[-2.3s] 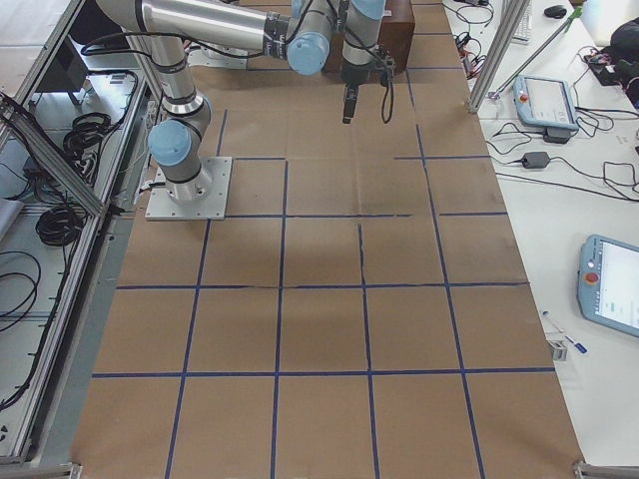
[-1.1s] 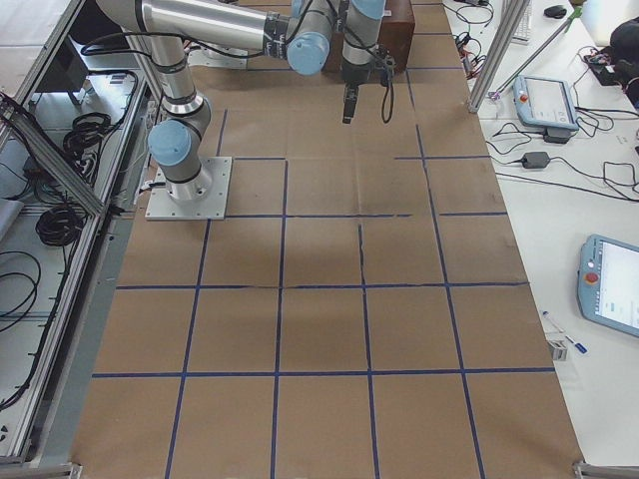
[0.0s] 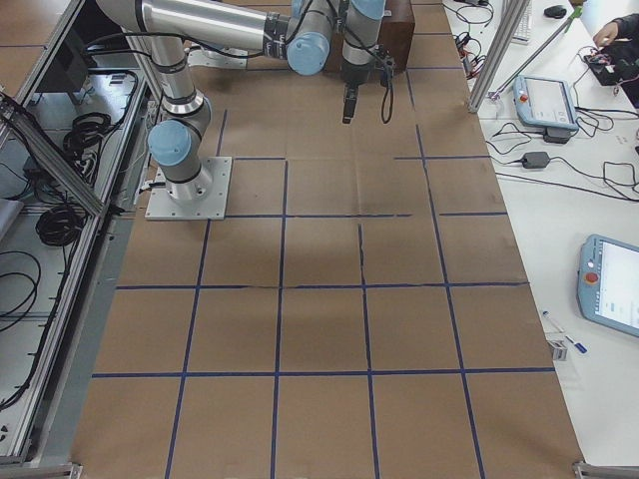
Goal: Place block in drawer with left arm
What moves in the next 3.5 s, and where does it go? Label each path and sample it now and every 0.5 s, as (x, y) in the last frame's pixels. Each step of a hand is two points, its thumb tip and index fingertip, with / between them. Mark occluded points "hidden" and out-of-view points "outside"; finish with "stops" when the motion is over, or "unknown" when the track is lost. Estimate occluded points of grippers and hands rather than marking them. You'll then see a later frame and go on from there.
human hand: (601, 43)/(595, 42) outside outside outside outside (607, 33)/(600, 36) (612, 35)/(605, 38) (612, 35)/(605, 38)

